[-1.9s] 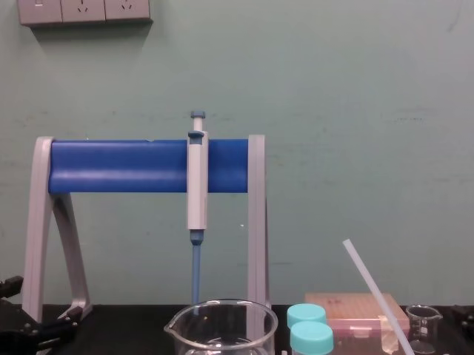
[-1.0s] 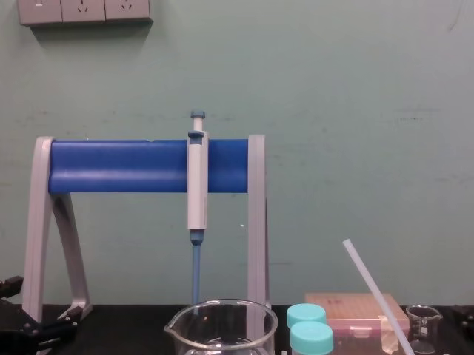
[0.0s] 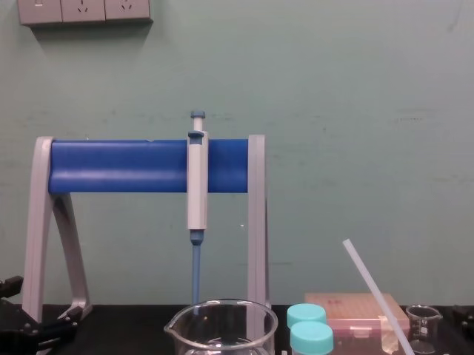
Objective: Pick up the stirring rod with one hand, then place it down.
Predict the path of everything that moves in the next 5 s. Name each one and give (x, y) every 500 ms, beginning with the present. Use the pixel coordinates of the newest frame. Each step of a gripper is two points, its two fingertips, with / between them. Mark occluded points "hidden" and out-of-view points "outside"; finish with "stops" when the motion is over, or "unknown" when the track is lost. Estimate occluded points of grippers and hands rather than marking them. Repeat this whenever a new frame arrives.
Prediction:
right black gripper: (454, 311)/(473, 285) (454, 311)/(473, 285) (443, 274)/(473, 242) (416, 251)/(460, 213) (377, 261)/(425, 222) (352, 264)/(392, 236) (344, 272)/(381, 249) (342, 280)/(378, 257) (339, 288)/(374, 265) (339, 291)/(369, 270) (346, 287)/(363, 274)

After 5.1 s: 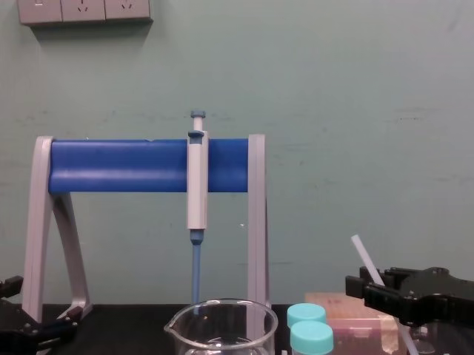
white stirring rod: (402, 329) (404, 332) (404, 332) (394, 294) (389, 261) (407, 247) (424, 233) (435, 226) stops
right black gripper: (348, 285)/(361, 275) (356, 283)/(361, 278) (356, 283)/(361, 278) (349, 242)/(354, 237) (347, 207)/(353, 202) (369, 191)/(375, 186) (390, 175)/(397, 171) (403, 166)/(410, 162) stops

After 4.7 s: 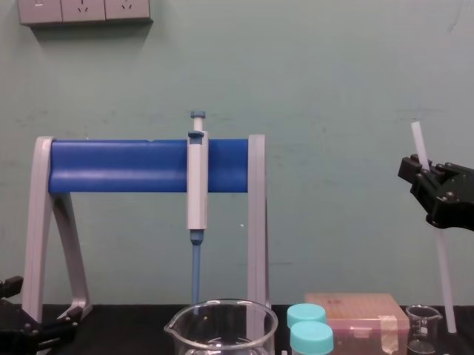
white stirring rod: (435, 228) (435, 228) (435, 228) (435, 228) (435, 228) (431, 225) (421, 225) (410, 237) (403, 250) (404, 262) (404, 271)
right black gripper: (403, 166)/(410, 163) (403, 166)/(410, 163) (403, 166)/(410, 163) (403, 166)/(410, 163) (403, 166)/(410, 163) (398, 164)/(406, 160) (387, 164)/(395, 161) (374, 176)/(382, 172) (366, 189)/(374, 184) (367, 201)/(374, 196) (366, 209)/(373, 204)

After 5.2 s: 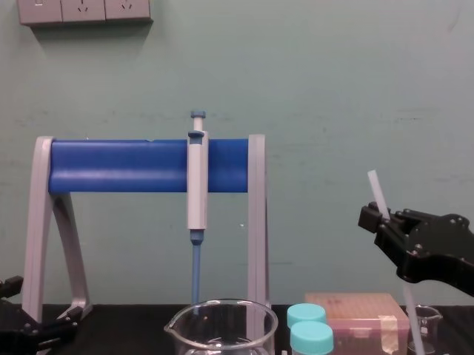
white stirring rod: (401, 278) (396, 294) (398, 309) (399, 316) (399, 318) (398, 327) (398, 331) stops
right black gripper: (362, 216)/(370, 211) (356, 232)/(364, 227) (356, 250)/(363, 245) (356, 257)/(362, 252) (355, 260)/(362, 254) (347, 262)/(365, 250) (338, 266)/(372, 245) (333, 270)/(378, 243) (335, 227)/(384, 203) (384, 191)/(441, 174) (427, 259)/(473, 235)

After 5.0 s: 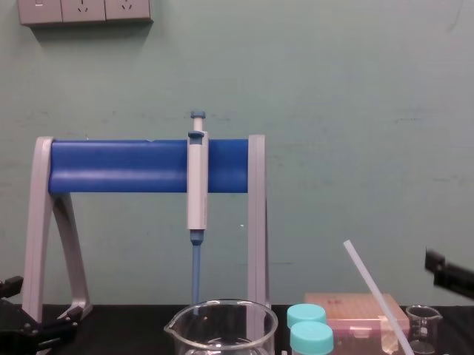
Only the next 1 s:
right black gripper: (427, 259)/(473, 235) (427, 268)/(473, 244) (427, 277)/(473, 254)

